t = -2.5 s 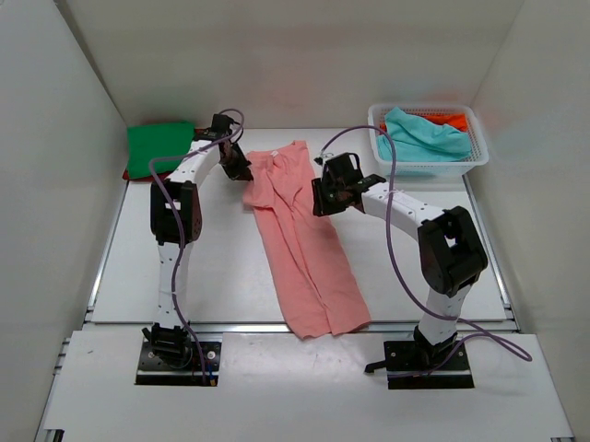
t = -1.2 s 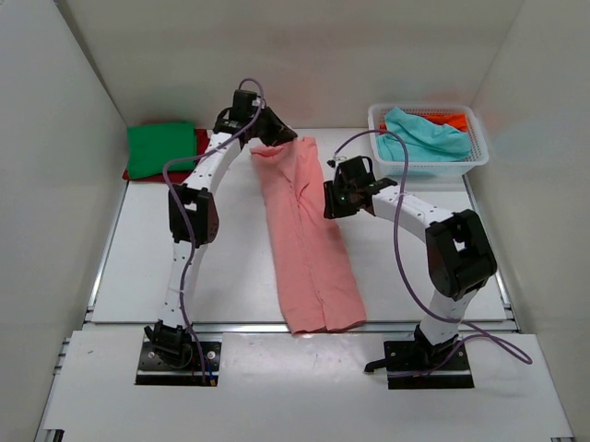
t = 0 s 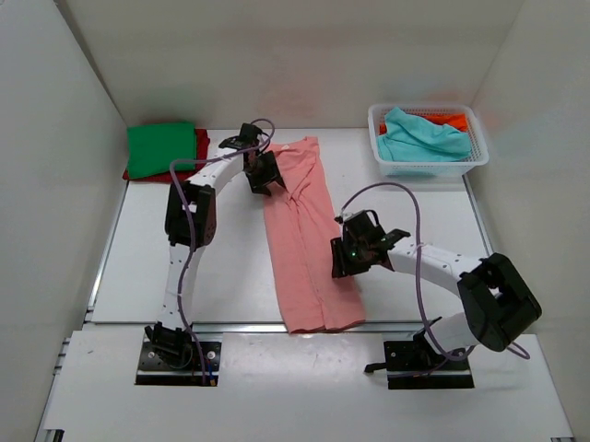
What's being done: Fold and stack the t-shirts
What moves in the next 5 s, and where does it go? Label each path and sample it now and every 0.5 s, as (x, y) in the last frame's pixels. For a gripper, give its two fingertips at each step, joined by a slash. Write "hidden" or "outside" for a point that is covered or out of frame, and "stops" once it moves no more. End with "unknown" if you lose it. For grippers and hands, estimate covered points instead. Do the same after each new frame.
pink t-shirt: (308, 241) (298, 226) (299, 223) (299, 223) (297, 226) (294, 223) (294, 211) (294, 201) stops
robot's left gripper: (270, 194)/(283, 187) (273, 175)/(285, 168) (251, 211)/(270, 203) (244, 297)/(265, 292) (262, 298)/(262, 298) (256, 309)/(256, 309) (262, 243)/(262, 243) (258, 219)/(258, 219) (251, 209)/(260, 201) (243, 223)/(256, 212) (257, 252)/(270, 243)
robot's right gripper: (333, 275)/(343, 273) (313, 275)/(322, 273) (324, 256)/(342, 254) (333, 310)/(349, 313) (324, 311)/(327, 312) (321, 314)/(324, 315) (326, 254)/(329, 255) (323, 226)/(325, 227) (323, 203)/(329, 207) (328, 219)/(342, 226) (322, 256)/(336, 262)

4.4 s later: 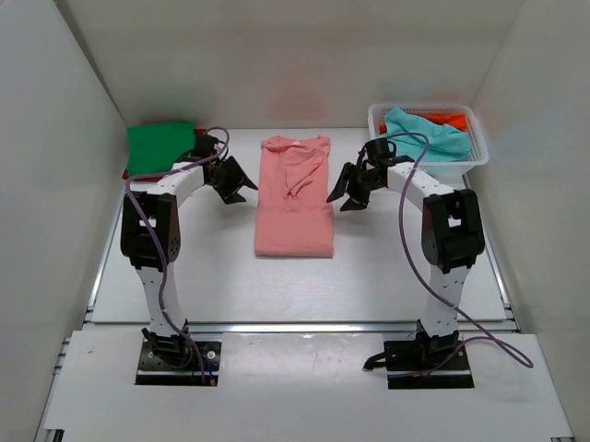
pink t-shirt: (294, 199) (294, 199) (294, 199) (295, 209) (298, 230) (301, 233) (303, 219) (304, 208) stops
robot's left gripper: (246, 200)/(257, 189) (250, 250)/(265, 240) (259, 255)/(268, 249) (259, 255)/(259, 255) (254, 290)/(254, 290) (260, 257)/(260, 257) (269, 206)/(269, 206) (266, 154)/(278, 141) (256, 208)/(271, 197) (263, 215)/(276, 206) (263, 216)/(275, 207)
robot's right gripper: (327, 201)/(340, 209) (322, 255)/(337, 261) (321, 253)/(333, 258) (324, 258)/(326, 259) (327, 305)/(329, 306) (337, 279)/(338, 281) (343, 229)/(344, 231) (346, 167)/(355, 175) (360, 181)/(371, 189) (338, 192)/(346, 197) (335, 176)/(336, 177)

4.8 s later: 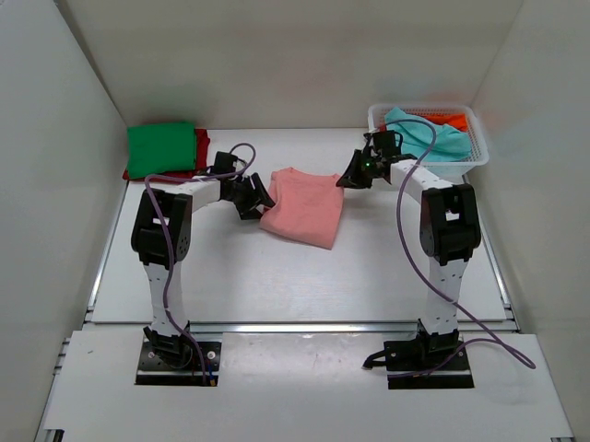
pink t-shirt: (304, 207) (301, 197) (301, 195) (301, 195) (301, 195) (298, 188) (297, 189) (295, 217) (286, 254) stops
robot's left gripper: (263, 217)/(276, 207) (261, 217)/(274, 206) (246, 208)/(259, 196) (262, 196)/(265, 193) (261, 197)/(266, 193) (260, 200)/(267, 195) (260, 201)/(268, 195) (256, 221)/(265, 215) (246, 220)/(258, 210) (263, 220)/(272, 211) (263, 218)/(271, 210)
robot's right gripper: (338, 184)/(340, 185) (327, 164)/(329, 165) (319, 171)/(326, 173) (319, 175)/(327, 178) (322, 174)/(325, 175) (310, 149)/(311, 150) (301, 176)/(303, 177) (307, 213)/(309, 213) (312, 248)/(314, 248) (318, 243)/(321, 243) (320, 238)/(322, 238)

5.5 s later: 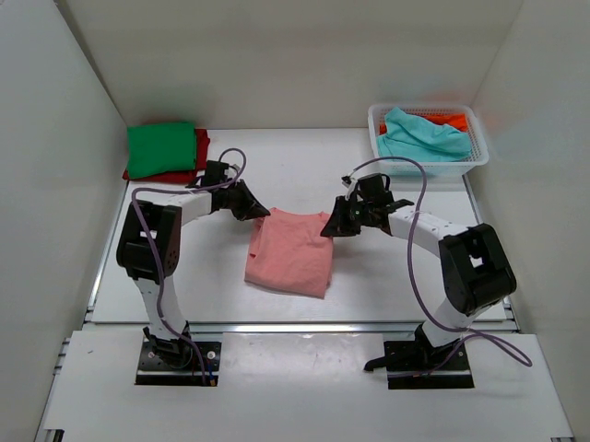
pink t-shirt: (290, 252) (290, 252) (293, 238) (292, 237) (292, 237) (293, 237) (293, 237) (293, 239) (293, 239) (288, 228) (281, 214)
robot's left gripper: (269, 214)/(269, 214) (264, 213)/(264, 213) (258, 201)/(259, 200) (249, 198)/(255, 191) (275, 245)/(279, 238) (258, 256)/(263, 248) (268, 265)/(272, 256) (255, 237)/(266, 224) (246, 251)/(263, 240) (274, 242)/(276, 241) (254, 204)/(255, 204)
robot's right gripper: (321, 234)/(323, 234) (320, 226)/(322, 227) (322, 208)/(326, 209) (323, 188)/(334, 190) (307, 216)/(314, 217) (312, 214)/(319, 219) (313, 215)/(320, 220) (313, 216)/(320, 221) (314, 215)/(322, 220) (315, 214)/(323, 219) (366, 183)/(376, 188)

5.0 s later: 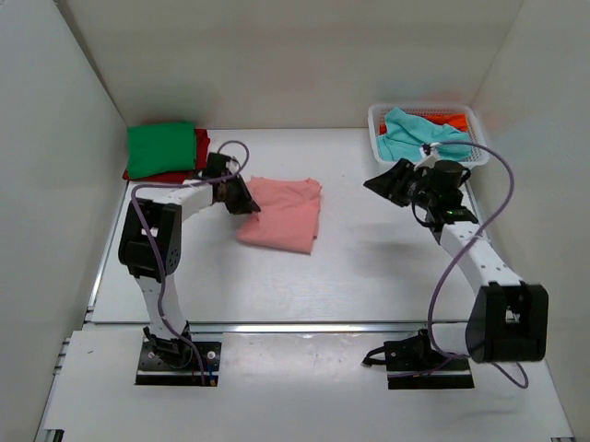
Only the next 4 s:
pink t-shirt: (281, 215) (234, 161) (208, 145) (181, 135) (163, 133) (156, 142) (154, 151) stops
robot's left gripper: (257, 210)/(257, 210) (209, 150)/(210, 149) (187, 134)/(188, 134) (153, 128)/(154, 127) (131, 120)/(132, 120) (123, 122)/(145, 108) (184, 157)/(196, 151) (219, 213)/(245, 204) (235, 248)/(256, 238)
robot's right gripper: (364, 184)/(373, 189) (378, 207)/(392, 210) (377, 211)/(391, 214) (374, 211)/(388, 214) (373, 206)/(386, 211) (367, 206)/(380, 210) (370, 194)/(395, 204) (368, 173)/(396, 186) (336, 215)/(362, 230)

